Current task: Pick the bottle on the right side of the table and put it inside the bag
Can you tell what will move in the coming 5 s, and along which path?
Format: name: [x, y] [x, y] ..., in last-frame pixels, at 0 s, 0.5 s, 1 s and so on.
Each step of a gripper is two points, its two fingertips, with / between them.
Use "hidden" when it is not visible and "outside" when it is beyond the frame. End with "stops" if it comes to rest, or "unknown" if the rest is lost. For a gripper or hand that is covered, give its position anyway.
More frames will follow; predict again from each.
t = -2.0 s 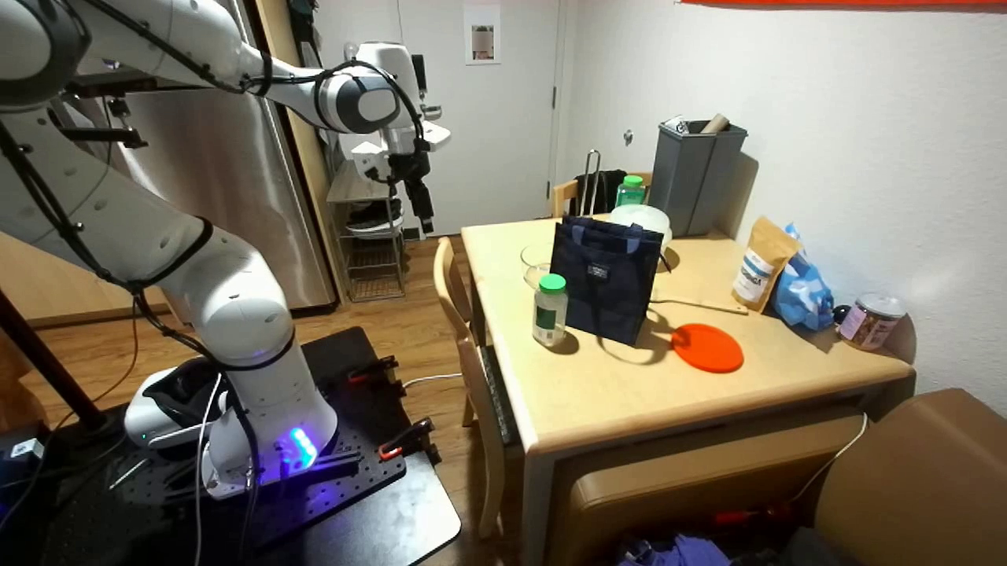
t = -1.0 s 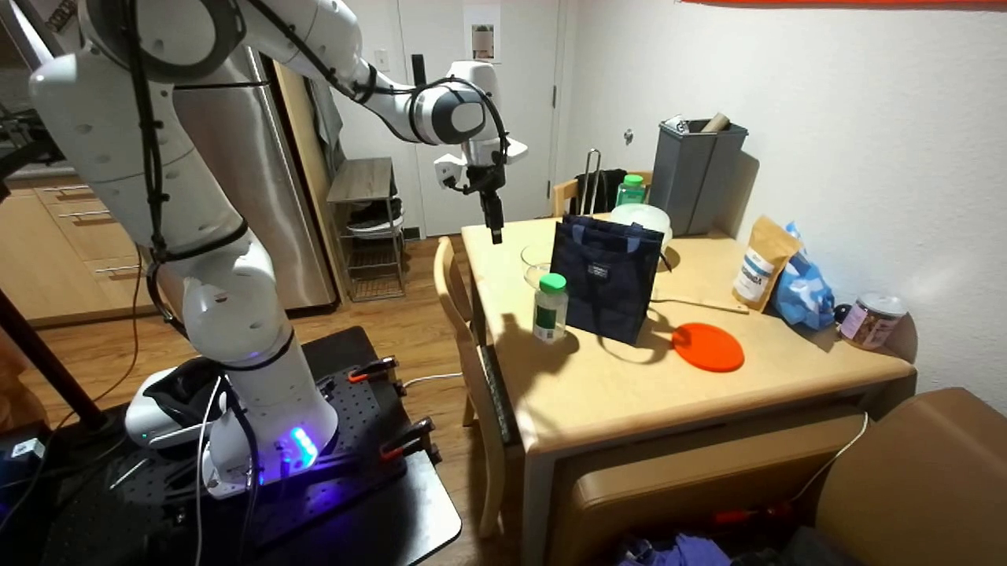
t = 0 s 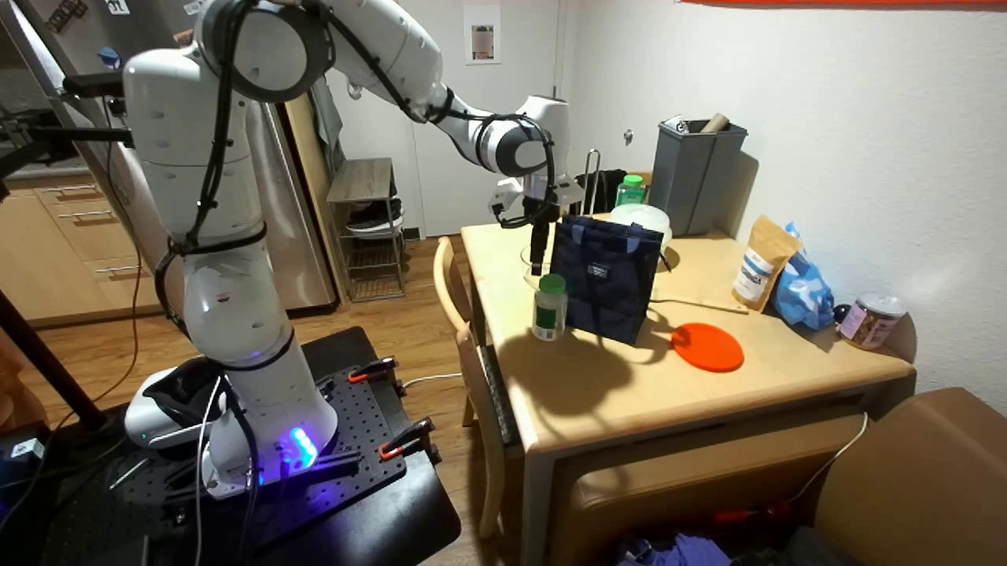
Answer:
clear bottle with green cap: [549, 310] [549, 310] [549, 310] [554, 300] [560, 281] [563, 232] [567, 188] [569, 174] [577, 168] [588, 168] [591, 179]
gripper: [537, 274]/[539, 255] [543, 287]/[548, 268] [544, 292]/[551, 275] [549, 284]/[553, 270] [553, 260]/[554, 248] [552, 206]/[551, 195] [550, 163]/[547, 152] [553, 152]/[549, 141] [558, 150]/[555, 137] [575, 149]/[572, 135] [580, 162]/[578, 147]

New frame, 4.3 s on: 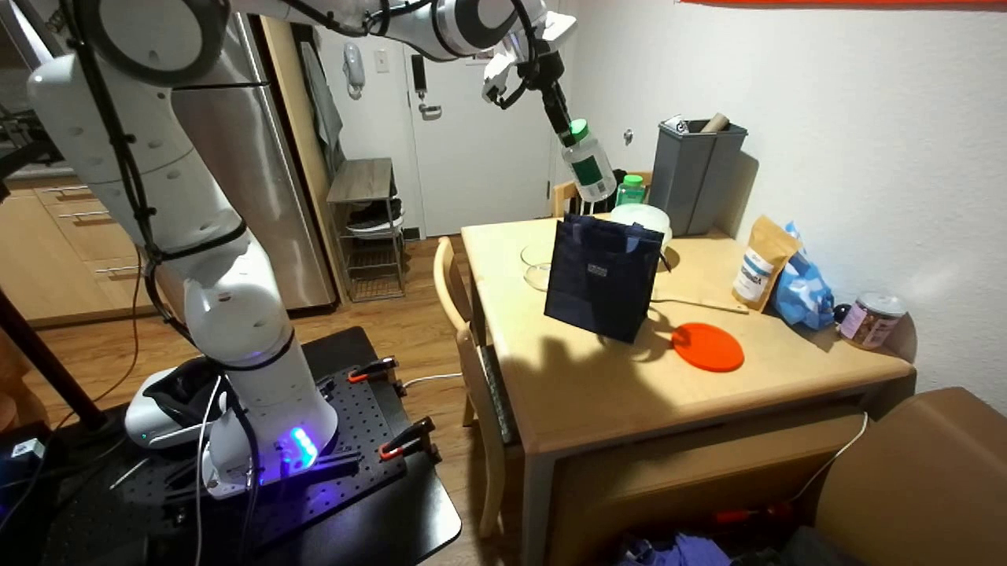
clear bottle with green cap: [587, 162] [589, 175] [594, 183] [593, 190] [591, 200] [589, 211] [590, 226] [590, 237] [589, 250] [586, 261] [584, 267]
gripper: [571, 143]/[568, 130] [577, 157]/[575, 143] [582, 166]/[580, 151] [582, 171]/[581, 157] [581, 182]/[581, 168] [578, 192]/[578, 178] [581, 210]/[582, 196] [582, 216]/[584, 202] [580, 229]/[581, 216] [578, 242]/[580, 230] [575, 248]/[576, 236]

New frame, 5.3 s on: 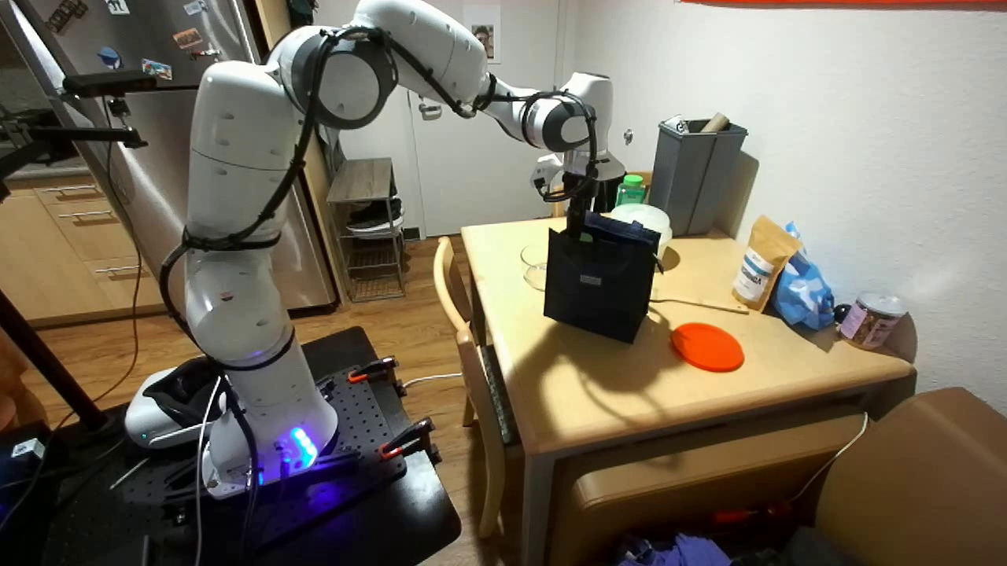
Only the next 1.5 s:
gripper: [574, 249]/[575, 237] [573, 253]/[574, 241] [574, 251]/[576, 235] [582, 233]/[584, 217]

